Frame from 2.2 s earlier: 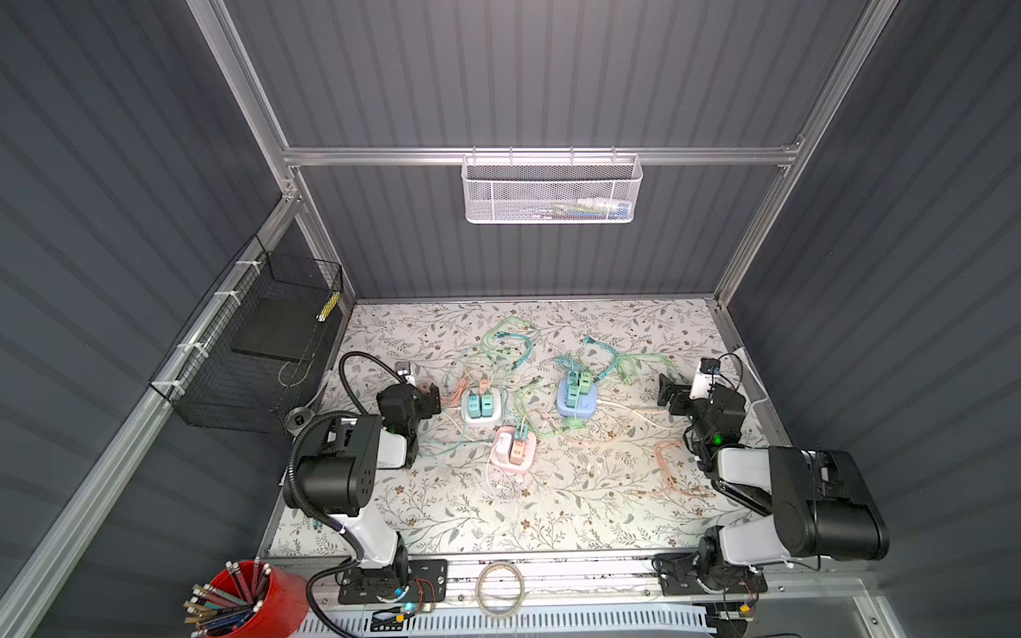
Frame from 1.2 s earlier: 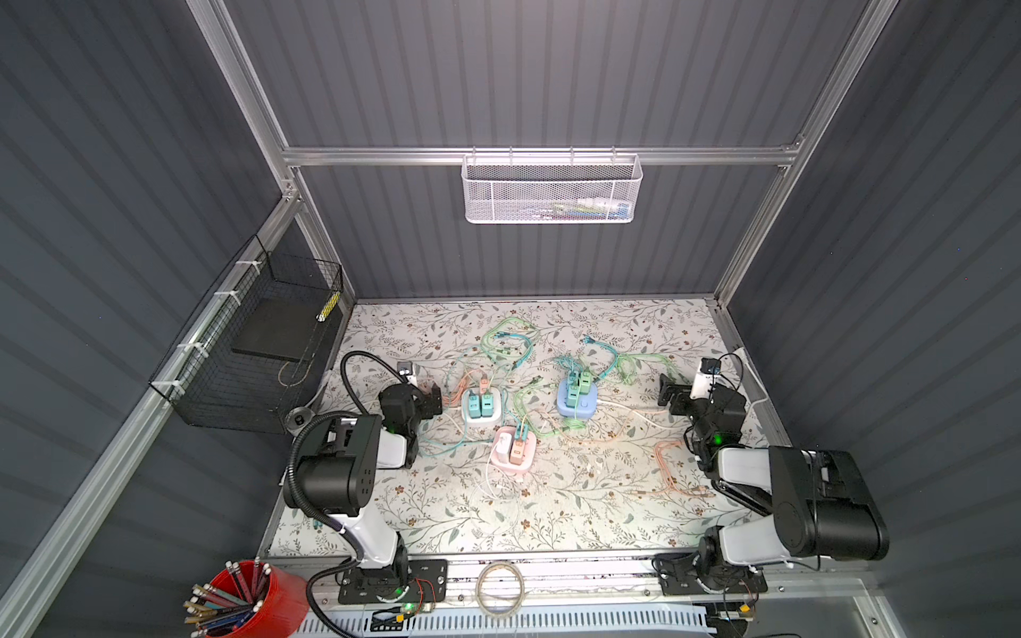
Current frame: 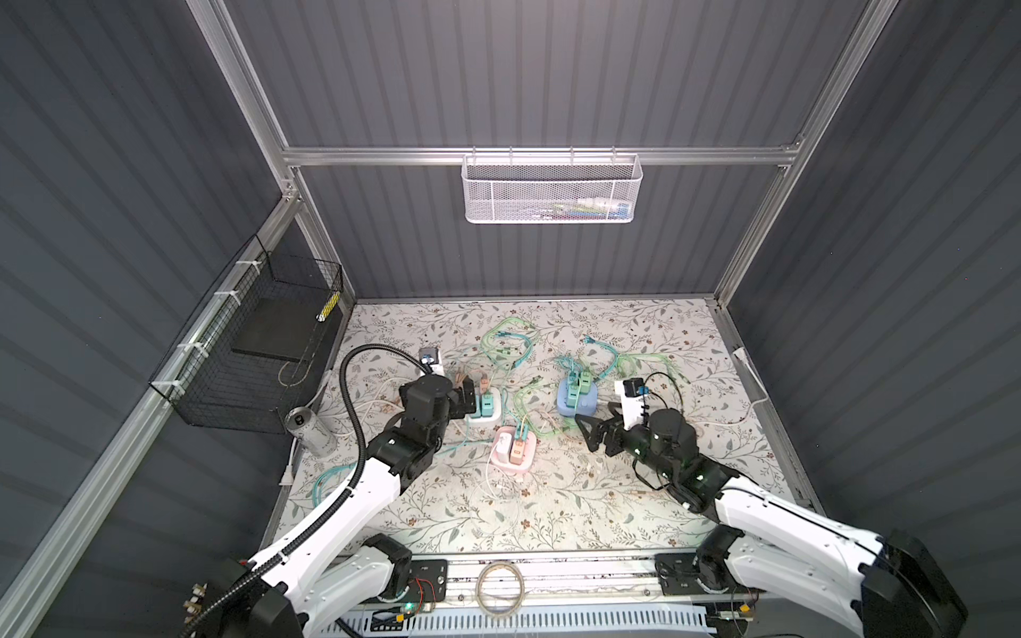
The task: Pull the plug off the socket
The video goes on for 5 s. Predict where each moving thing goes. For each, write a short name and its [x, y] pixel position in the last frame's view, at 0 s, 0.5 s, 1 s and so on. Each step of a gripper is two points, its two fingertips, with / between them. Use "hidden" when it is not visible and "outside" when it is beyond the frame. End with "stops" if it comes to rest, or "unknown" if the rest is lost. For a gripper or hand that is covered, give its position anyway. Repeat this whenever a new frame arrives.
pink power socket: [514, 450] [514, 450] [515, 450] [523, 450] [537, 445] [553, 440] [559, 438] [560, 435] [559, 433] stops
salmon plug: [517, 451] [518, 452] [520, 453] [528, 451] [543, 446] [559, 440] [565, 439] hidden hidden hidden [560, 431]
teal plug: [522, 432] [522, 432] [523, 433] [530, 433] [547, 428] [562, 421] hidden hidden hidden [573, 410] [570, 410]
robot's left gripper: [422, 381]/[465, 378] [460, 406]/[503, 416] [488, 431]/[514, 442] [503, 443]/[516, 449] [526, 437]/[536, 440] [539, 430]/[549, 432] [544, 428]/[555, 431] [546, 428]/[557, 431] [545, 425]/[556, 428] stops
robot's right gripper: [578, 415]/[608, 404] [542, 450]/[569, 433] [532, 453]/[559, 436] [534, 456]/[561, 440] [550, 453]/[577, 442] [563, 452]/[593, 444] [571, 443]/[599, 438] [569, 435]/[590, 433] [566, 435]/[585, 433] stops

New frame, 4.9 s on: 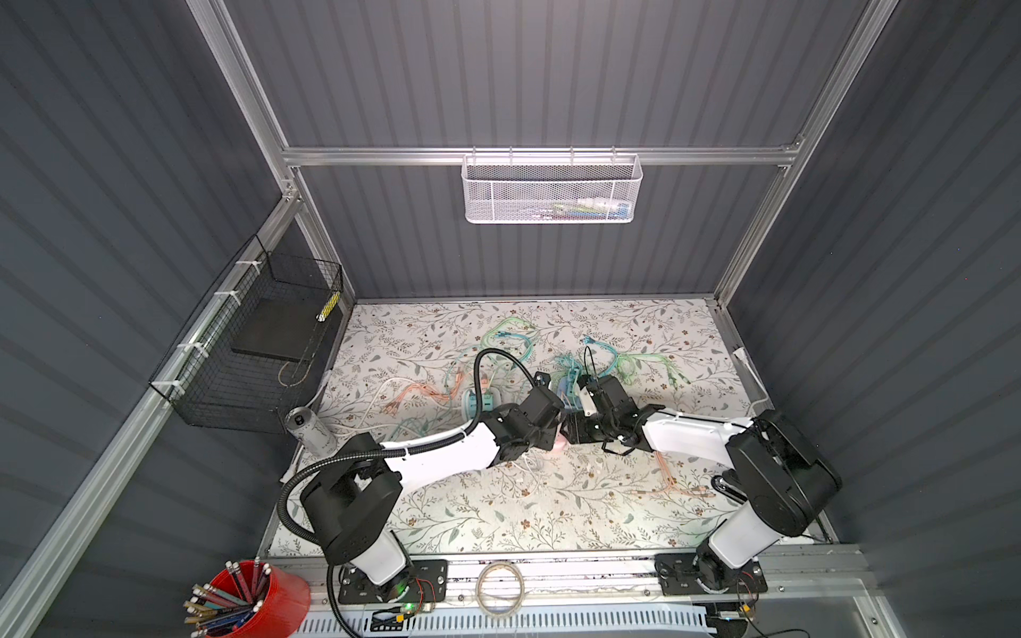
robot's left gripper: [539, 422]/[549, 425] [544, 415]/[554, 420] [536, 414]/[546, 417] [521, 422]/[531, 424] [506, 444]/[516, 445] [514, 452]/[524, 452] [497, 459]/[523, 457] [481, 454]/[518, 452] [495, 433]/[533, 438] [506, 426]/[538, 433] [527, 430]/[551, 435]
robot's right gripper: [562, 433]/[579, 431] [562, 432]/[579, 431] [562, 431]/[580, 430] [566, 427]/[585, 426] [566, 426]/[586, 426] [566, 426]/[586, 426] [566, 426]/[587, 426] [566, 426]/[587, 425] [570, 428]/[592, 427] [582, 431]/[605, 430] [585, 438]/[606, 437]

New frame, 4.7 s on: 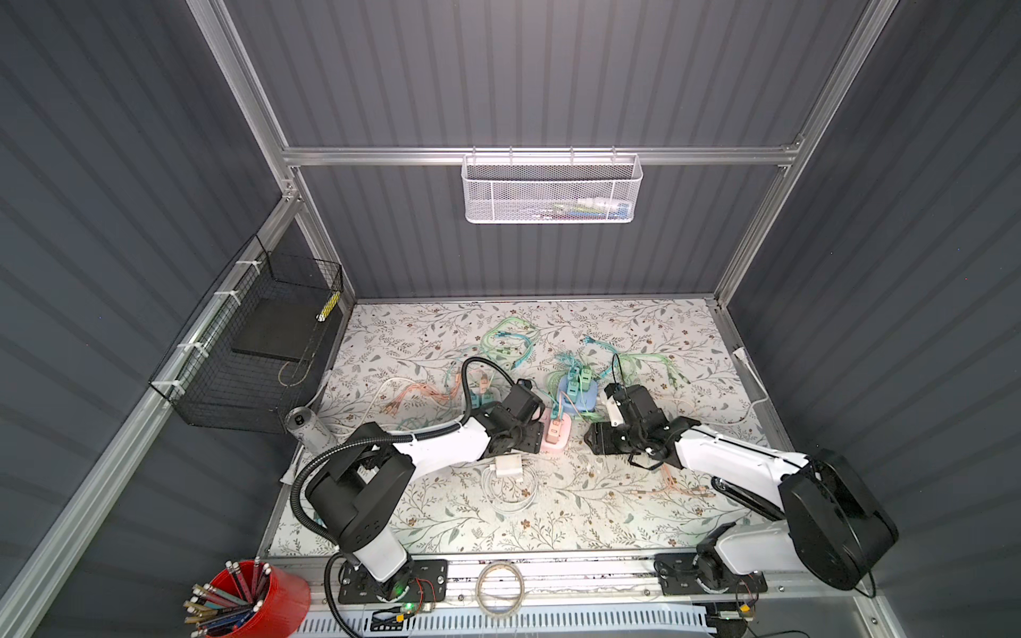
salmon plug: [557, 431] [571, 432] [580, 432] [578, 432] [577, 432] hidden hidden hidden hidden hidden hidden
robot's left gripper: [513, 430]/[539, 436] [536, 434]/[561, 439] [542, 429]/[570, 431] [532, 420]/[560, 422] [529, 426]/[557, 429] [531, 430]/[557, 433] [531, 432]/[557, 434] [531, 432]/[558, 435] [535, 430]/[561, 433] [532, 426]/[560, 429] [535, 434]/[564, 436]
robot's right gripper: [585, 439]/[607, 438] [587, 435]/[608, 433] [595, 435]/[613, 434] [581, 446]/[604, 442] [570, 440]/[594, 436] [569, 437]/[590, 433] [568, 439]/[587, 435] [571, 438]/[582, 436] [574, 438]/[585, 435] [575, 437]/[586, 434] [567, 441]/[578, 439]

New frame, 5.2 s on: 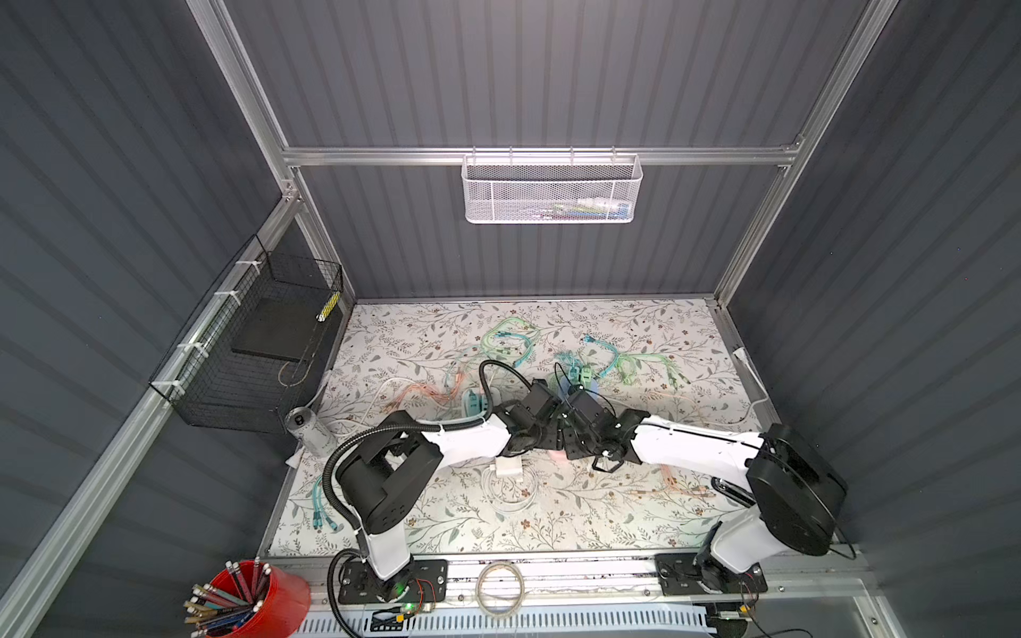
pink power socket: [565, 437] [565, 438] [567, 439] [567, 442] [566, 445] [565, 447] [564, 449] [560, 453] [558, 460] stops
robot's left gripper: [536, 435]/[563, 437] [538, 435]/[564, 438] [536, 436]/[563, 440] [533, 439]/[562, 443] [530, 442]/[559, 450] [528, 443]/[557, 452] [527, 442]/[555, 452] [522, 442]/[551, 453] [521, 446]/[550, 457] [523, 450]/[550, 462] [523, 452]/[550, 466]
robot's right gripper: [567, 441]/[578, 438] [567, 438]/[578, 436] [577, 436]/[588, 434] [598, 447]/[608, 446] [604, 455]/[613, 457] [603, 455]/[617, 459] [612, 443]/[637, 451] [595, 444]/[621, 443] [567, 451]/[592, 438] [558, 454]/[579, 437] [558, 456]/[574, 437]

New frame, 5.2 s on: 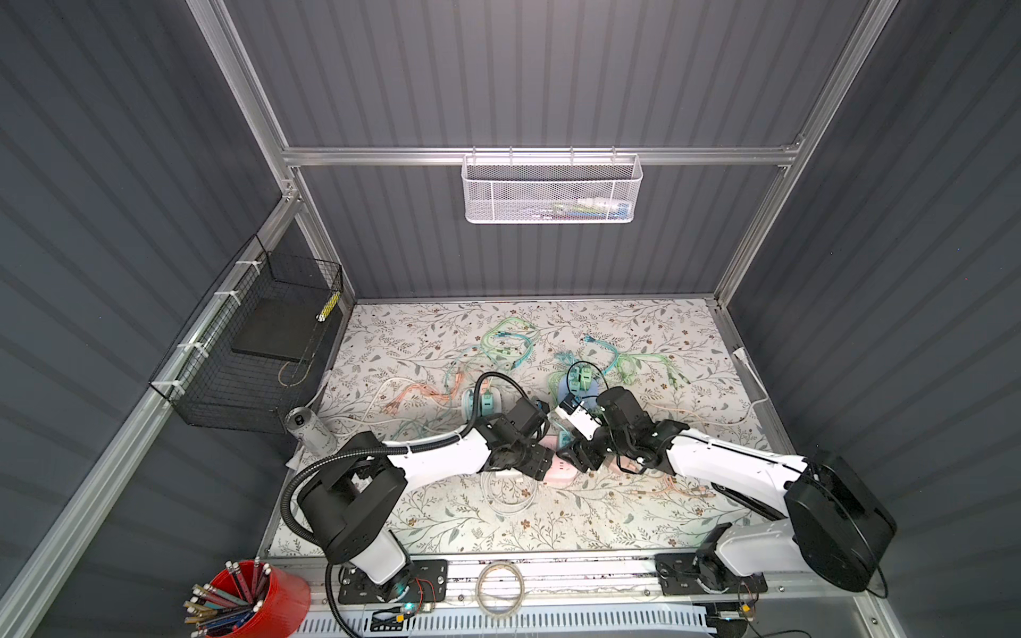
robot's right gripper: [558, 454]/[572, 434] [559, 454]/[569, 431] [565, 458]/[572, 435] [563, 455]/[568, 433] [563, 454]/[567, 437] [562, 453]/[566, 434] [563, 451]/[566, 434] [566, 451]/[570, 435] [562, 443]/[567, 427] [565, 439]/[571, 424] [577, 439]/[585, 425]

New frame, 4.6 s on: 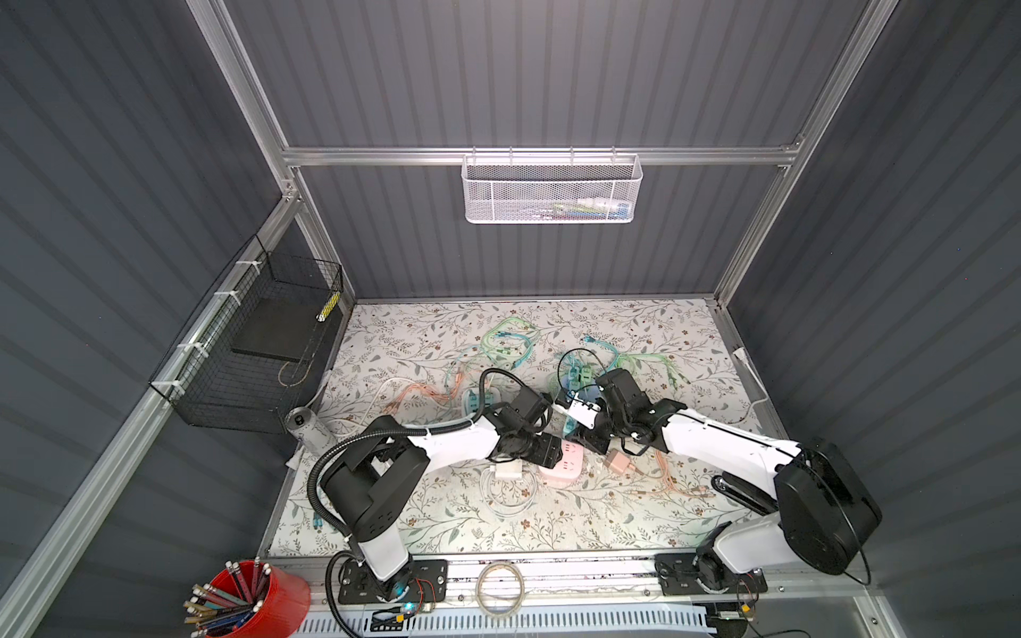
teal plug: [573, 429] [584, 435] [592, 440] [592, 443] [588, 447] stops
robot's left gripper: [533, 450]/[559, 458] [517, 452]/[546, 461] [511, 439]/[543, 449] [505, 434]/[537, 443] [502, 432]/[535, 441] [493, 426]/[531, 436] [476, 415]/[517, 423] [449, 410]/[490, 411] [443, 408]/[477, 409] [449, 408]/[478, 410] [454, 408]/[478, 411]
robot's right gripper: [568, 438]/[574, 423] [580, 442]/[588, 427] [591, 448]/[600, 434] [592, 452]/[600, 438] [588, 454]/[599, 433] [579, 440]/[594, 415] [565, 421]/[587, 392] [547, 418]/[565, 389] [517, 405]/[534, 382] [502, 401]/[518, 386] [496, 402]/[511, 392]

